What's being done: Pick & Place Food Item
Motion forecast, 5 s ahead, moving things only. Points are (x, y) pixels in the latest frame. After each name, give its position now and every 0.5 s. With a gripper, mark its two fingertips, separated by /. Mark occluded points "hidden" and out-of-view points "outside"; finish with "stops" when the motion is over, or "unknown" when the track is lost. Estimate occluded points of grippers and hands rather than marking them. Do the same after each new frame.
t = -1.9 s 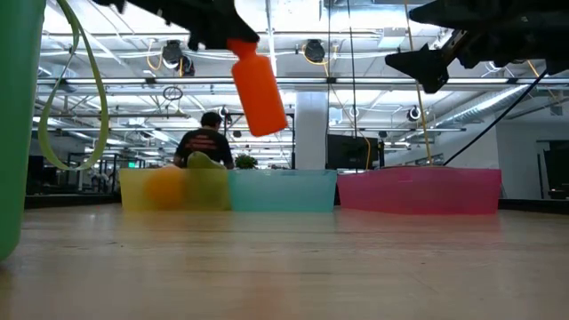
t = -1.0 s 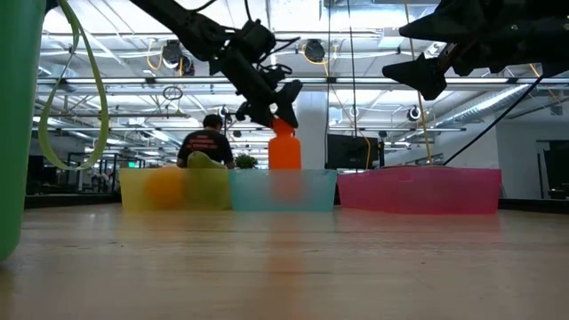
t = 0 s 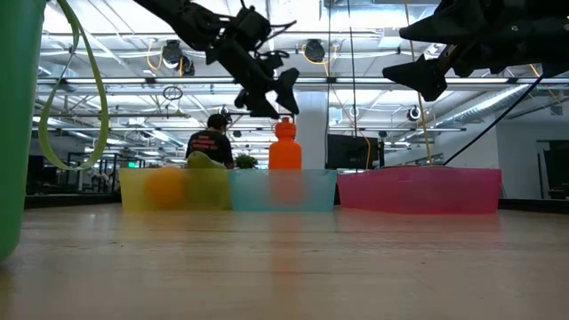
green bottle with strap: (14, 111) (14, 111) (14, 111) (14, 111) (22, 116) (37, 120) (37, 120) (37, 122) (48, 124) (153, 71) (261, 46)
robot's left gripper: (279, 121)/(297, 117) (268, 67)/(281, 59) outside outside outside outside outside outside outside outside outside

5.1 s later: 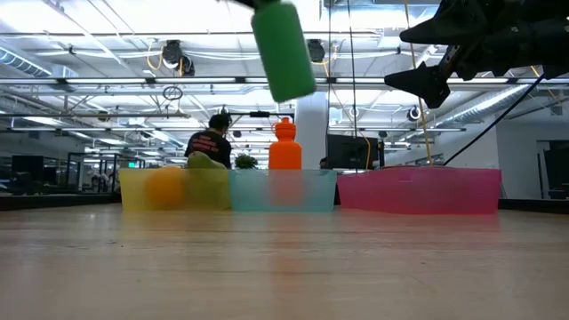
green bottle with strap: (281, 43) (274, 136) (275, 146) (276, 156) (278, 160) stops
robot's left gripper: (270, 8)/outside (266, 105)/(276, 99) (269, 136)/(280, 132) (269, 136)/(281, 131) (269, 135)/(284, 130) (261, 119)/(276, 111) (204, 25)/(210, 5) outside (98, 13)/outside (160, 54)/(136, 19) (153, 59)/(122, 29)
robot's right gripper: (397, 46)/(382, 86) (397, 47)/(382, 86) (397, 47)/(382, 86) (398, 48)/(382, 87) (398, 48)/(382, 88) (398, 51)/(382, 90) (402, 41)/(385, 82) (404, 39)/(387, 81) (404, 39)/(387, 80) (410, 32)/(392, 75) (446, 29)/(421, 67)

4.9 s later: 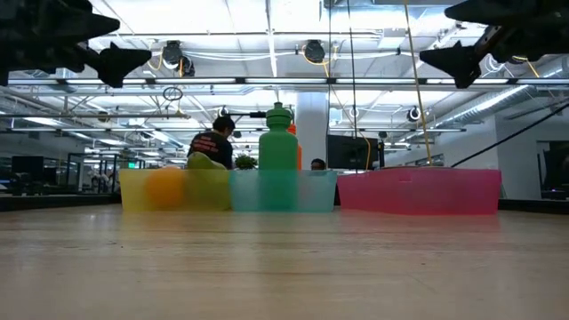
robot's left gripper: (153, 56)/(120, 25) (152, 72)/(117, 44) (154, 79)/(124, 55) (155, 83)/(128, 60) stops
robot's right gripper: (441, 24)/(417, 64) (455, 48)/(433, 76) (446, 72)/(430, 92) (448, 97)/(431, 112) (446, 84)/(430, 102) stops

